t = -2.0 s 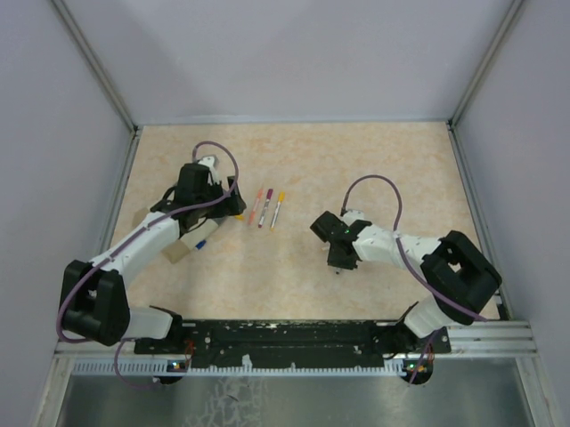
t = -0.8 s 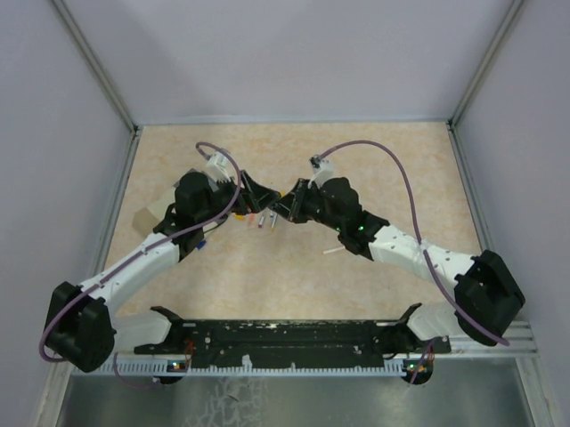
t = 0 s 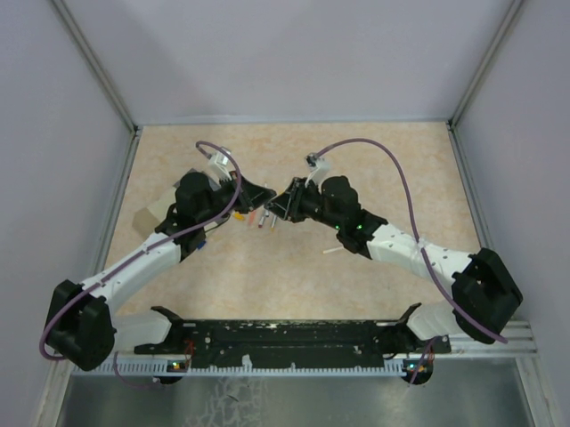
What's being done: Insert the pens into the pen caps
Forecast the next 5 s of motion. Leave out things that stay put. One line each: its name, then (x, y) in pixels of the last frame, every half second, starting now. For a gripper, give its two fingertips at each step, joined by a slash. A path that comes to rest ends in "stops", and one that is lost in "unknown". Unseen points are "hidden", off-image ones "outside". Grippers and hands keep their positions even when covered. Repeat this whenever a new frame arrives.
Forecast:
white pen with blue tip: (266, 198) (265, 197) (265, 197) (268, 191) (271, 186) (260, 184) (215, 179) (191, 186) hidden hidden hidden
robot's left gripper: (274, 192)/(274, 192) (274, 192)/(274, 192) (273, 192)/(274, 192) (273, 192)/(278, 192) (274, 191)/(277, 191) (268, 189)/(268, 189) (220, 180)/(220, 180) (194, 189)/(194, 189) (177, 193)/(177, 193) (172, 192)/(172, 192) (172, 192)/(172, 192)
robot's right gripper: (265, 204)/(269, 204) (263, 210)/(270, 209) (263, 214)/(264, 214) (265, 206)/(265, 205) (267, 202)/(268, 202) (266, 201)/(275, 199) (261, 219)/(270, 212) (233, 240)/(231, 226) (217, 253)/(212, 242) (200, 251)/(196, 242) (200, 253)/(197, 244)

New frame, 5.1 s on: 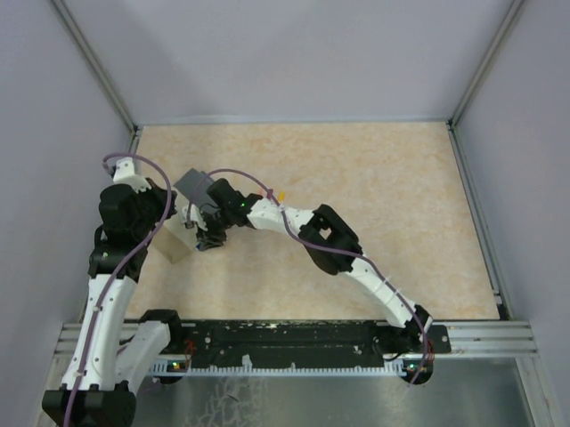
white pen with blue tip: hidden hidden hidden hidden (228, 197) (227, 196) (226, 195) (225, 194) (235, 196) (264, 203) (287, 207)
blue pen cap: (200, 244) hidden hidden hidden hidden hidden hidden (325, 290) (324, 290) hidden (315, 193)
robot's left gripper: (172, 192)/(172, 192) (173, 193)/(173, 193) (178, 196)/(178, 196) (213, 204)/(213, 204) (231, 203)/(231, 203) (230, 201)/(230, 201) (228, 199)/(228, 199) (227, 197)/(227, 197) (230, 197)/(230, 197) (269, 210)/(269, 210) (295, 215)/(295, 215)
robot's right gripper: (199, 252)/(197, 244) (200, 257)/(199, 254) (224, 264)/(224, 261) (285, 260)/(288, 258) (324, 284)/(327, 283) (321, 286)/(326, 285) (321, 289)/(325, 287) (319, 289)/(325, 286) (321, 282)/(324, 281) (307, 217)/(309, 217) (313, 190)/(315, 190)

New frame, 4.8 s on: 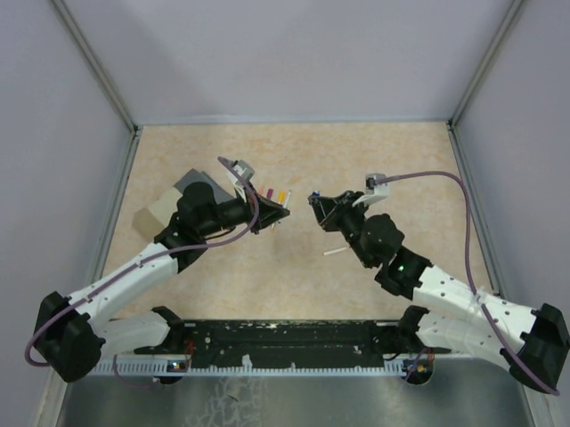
white pen with blue tip: (285, 206) (292, 211) (297, 216) (297, 216) (297, 216) (297, 216) (297, 216) (298, 218) (299, 217) (299, 208) (300, 186)
blue pen cap: (314, 195) (315, 189) (315, 185) (312, 189) (310, 192) (309, 193) (308, 193) (307, 196) (307, 196) (307, 188) (305, 166)
robot's left gripper: (289, 211)/(289, 211) (301, 221)/(301, 221) (302, 221)/(302, 221) (302, 221)/(302, 221) (302, 220)/(302, 220) (302, 219)/(302, 219) (302, 219)/(302, 219) (301, 220)/(301, 220) (302, 219)/(302, 219) (304, 213)/(304, 213) (304, 189)/(304, 189)
robot's right gripper: (312, 196)/(314, 196) (312, 184)/(314, 184) (311, 185)/(313, 185) (308, 190)/(310, 190) (307, 192)/(309, 192) (305, 195)/(307, 194) (305, 195)/(307, 195) (304, 198)/(306, 198) (303, 200)/(305, 200) (303, 200)/(305, 200) (304, 218)/(305, 218)

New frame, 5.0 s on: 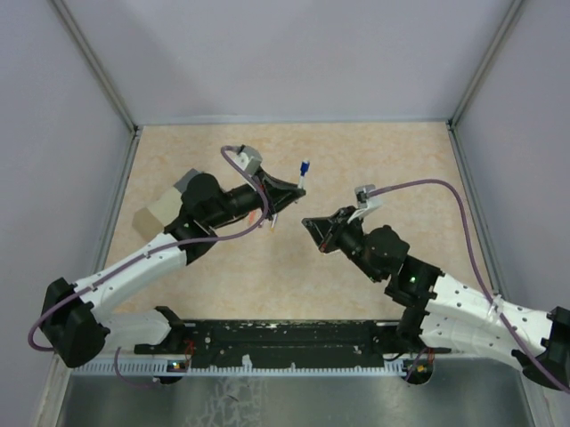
white pen with blue tip: (300, 186) (297, 181) (298, 188) (300, 198) (305, 218) (307, 190) (307, 184) (298, 206) (293, 217) stops
blue pen cap: (305, 166) (299, 158) hidden (302, 177) hidden (313, 168) (313, 167) hidden hidden (299, 206) (299, 206)
robot's left gripper: (304, 190)/(304, 190) (301, 185)/(301, 185) (303, 193)/(303, 193) (304, 195)/(304, 195) (309, 219)/(309, 219) (313, 198)/(313, 198) (309, 185)/(309, 185) (296, 221)/(296, 221) (290, 220)/(292, 221) (285, 222)/(290, 223) (267, 203)/(274, 204)
robot's right gripper: (304, 218)/(305, 217) (319, 176)/(337, 173) (291, 161)/(307, 157) (298, 164)/(300, 164) (303, 194)/(305, 194) (313, 176)/(320, 175) (333, 182)/(346, 180) (321, 248)/(336, 247) (322, 252)/(337, 252) (322, 253)/(337, 253) (324, 241)/(339, 240)

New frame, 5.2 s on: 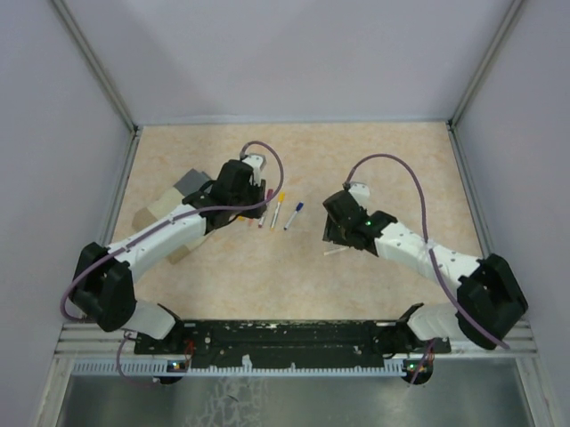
white pen with yellow tip: (337, 251) (337, 251) (337, 251) (330, 250) (311, 244) (296, 231) (289, 224) (286, 222) (278, 218) (227, 205) (184, 198)
robot's left gripper: (258, 205)/(265, 207) (255, 204)/(262, 206) (257, 204)/(263, 206) (261, 214)/(267, 215) (272, 225)/(278, 225) (280, 228)/(288, 229) (285, 227)/(293, 228) (292, 227)/(292, 227) (277, 220)/(277, 220) (223, 197)/(223, 197) (190, 199)/(190, 199)
robot's right gripper: (328, 234)/(343, 236) (333, 240)/(346, 247) (335, 247)/(342, 251) (331, 250)/(333, 250) (308, 239)/(309, 239) (294, 227)/(295, 227) (288, 220)/(289, 221) (286, 219)/(287, 219) (287, 217)/(294, 218) (267, 214)/(273, 211) (235, 208)/(241, 203)

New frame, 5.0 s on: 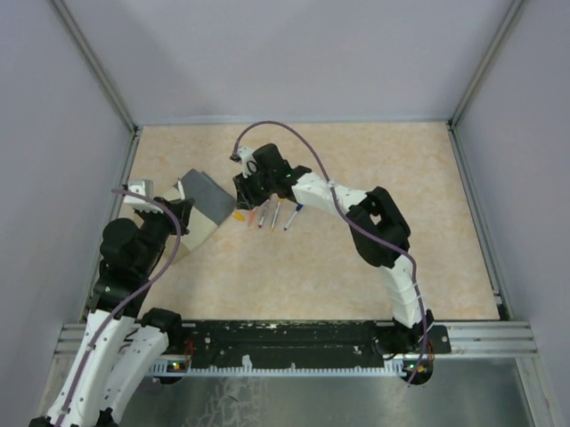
white pen with yellow tip: (183, 197) (184, 200) (183, 202) (186, 205) (199, 203) (205, 201) stops
yellow pen cap: (238, 216) hidden hidden hidden hidden (331, 272) stops
robot's left gripper: (190, 198)/(190, 198) (191, 202)/(191, 202) (192, 204)/(192, 204) (189, 206)/(189, 206) (208, 204)/(208, 204) stops
robot's right gripper: (236, 208)/(242, 203) (233, 222)/(238, 215) (235, 216)/(237, 214) (248, 234)/(250, 232) (315, 249)/(317, 247) (326, 267)/(331, 266) (325, 272)/(333, 269) stops

